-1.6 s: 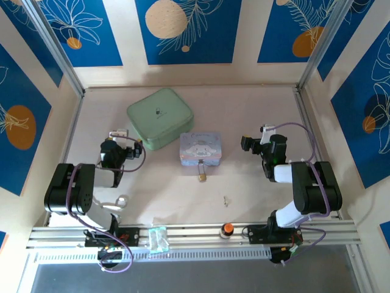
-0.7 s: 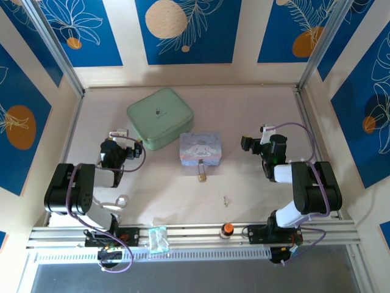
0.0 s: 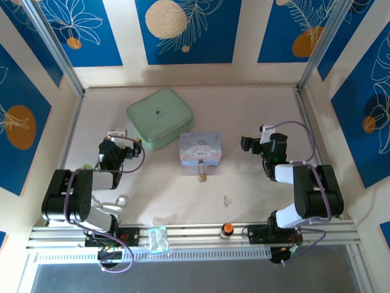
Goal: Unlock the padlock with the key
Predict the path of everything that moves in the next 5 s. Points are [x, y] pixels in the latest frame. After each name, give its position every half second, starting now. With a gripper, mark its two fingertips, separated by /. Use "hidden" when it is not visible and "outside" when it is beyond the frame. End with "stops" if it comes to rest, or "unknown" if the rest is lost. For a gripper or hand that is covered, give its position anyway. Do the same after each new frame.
small silver key: [225, 201] [225, 201] [225, 201] [225, 201] [225, 201] [225, 201] hidden hidden hidden [207, 184] [198, 176]
robot's left gripper: [116, 138]/[137, 139] [109, 135]/[128, 129] [139, 145]/[154, 141] [163, 163]/[180, 162] [171, 169]/[188, 169] [172, 169]/[189, 169] [172, 169]/[189, 168] [171, 169]/[188, 169] [173, 170]/[190, 169] [186, 169]/[195, 166] [195, 170]/[200, 168]
robot's right gripper: [246, 137]/[265, 136] [246, 127]/[264, 129] [234, 135]/[250, 136] [224, 163]/[240, 167] [222, 193]/[236, 192] [224, 199]/[234, 198] [224, 205]/[231, 204] [227, 205]/[228, 204] [223, 199]/[223, 199] [209, 188]/[209, 188] [199, 178]/[199, 178]

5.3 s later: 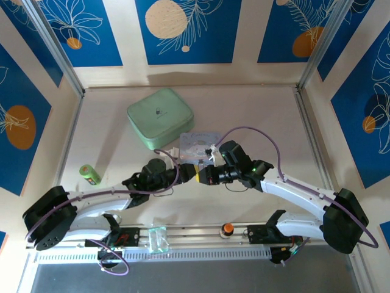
small silver key: [197, 174] hidden hidden hidden hidden [182, 151] [181, 152] [181, 152] [180, 153] [184, 155] [204, 160]
robot's left gripper: [194, 169]/[197, 168] [196, 168]/[196, 168] [188, 159]/[188, 159] [183, 150]/[183, 150] [180, 146]/[180, 146] [180, 144]/[180, 144] [180, 145]/[180, 145] [180, 147]/[180, 147] [179, 147]/[180, 147] [173, 153]/[179, 146] [178, 163]/[195, 161]
robot's right gripper: [198, 178]/[198, 178] [195, 178]/[199, 178] [193, 159]/[202, 162] [185, 153]/[188, 156] [183, 152]/[184, 153] [182, 154]/[183, 155] [182, 153]/[183, 154] [182, 154]/[182, 154] [181, 154]/[181, 154] [185, 156]/[185, 156] [207, 160]/[207, 160]

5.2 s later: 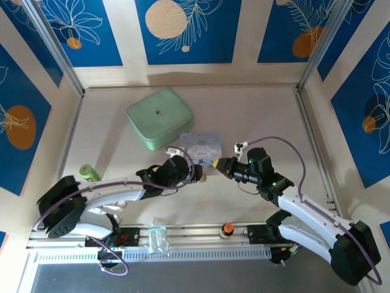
small silver key: [212, 162] [218, 173] [218, 175] [219, 177] [218, 179] [218, 180] [219, 172] [213, 170] stops
brass padlock: [202, 175] hidden hidden hidden hidden hidden hidden [209, 169] stops
robot's left gripper: [182, 168]/[199, 169] [194, 171]/[208, 172] [196, 174]/[205, 175] [200, 174]/[205, 174] [203, 175]/[206, 175] [202, 174]/[205, 173] [205, 171]/[207, 170] [208, 169]/[209, 167] [211, 167]/[212, 165] stops
robot's right gripper: [215, 163]/[215, 163] [220, 175]/[220, 175] [222, 178]/[222, 178] [222, 179]/[222, 179] [221, 179]/[221, 179] [220, 180]/[220, 180] [222, 174]/[222, 174] [215, 169]/[215, 169] stops

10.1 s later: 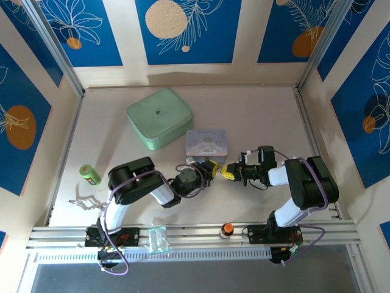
small silver key: [221, 169] [225, 170] [223, 171] [220, 172] [218, 173] hidden hidden hidden [203, 164] [201, 160] [199, 156]
lavender cartoon tin box: [207, 146] [209, 147] [211, 147] [213, 147] stops
robot's left gripper: [216, 165]/[216, 164] [216, 168]/[216, 167] [219, 171]/[221, 168] [208, 177]/[215, 166] [194, 167]/[203, 164] [200, 164]/[206, 168] [205, 166]/[209, 169] [207, 167]/[208, 168] [206, 162]/[206, 162] [197, 152]/[197, 152] [196, 149]/[196, 149]
robot's right gripper: [222, 172]/[222, 172] [226, 172]/[226, 172] [233, 171]/[233, 171] [229, 169]/[229, 169] [216, 175]/[216, 175] [209, 177]/[209, 177] [208, 177]/[208, 177] [208, 177]/[208, 177] [206, 171]/[211, 172] [205, 164]/[209, 169] [203, 156]/[204, 159]

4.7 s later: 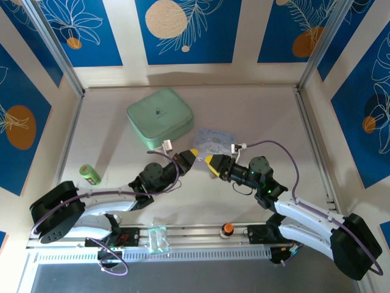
small silver key: [199, 157] [198, 155] [199, 156] [199, 154] [198, 154] [198, 155] [197, 156] [197, 156] [200, 155] [208, 153] [218, 163]
robot's left gripper: [196, 151]/[196, 151] [195, 149]/[195, 149] [196, 150]/[196, 149] [195, 148]/[195, 148] [195, 149]/[195, 148] [195, 149]/[195, 149] [195, 149]/[195, 149] [195, 149]/[195, 149] [195, 149]/[195, 149] [191, 155]/[195, 148] [191, 163]/[206, 158]
robot's right gripper: [206, 158]/[209, 163] [201, 155]/[202, 158] [200, 156]/[201, 158] [201, 155]/[202, 156] [200, 155]/[201, 158] [200, 156]/[200, 157] [200, 155]/[201, 158] [200, 157]/[201, 157] [200, 156]/[200, 156] [211, 154]/[211, 154] [222, 164]/[222, 164]

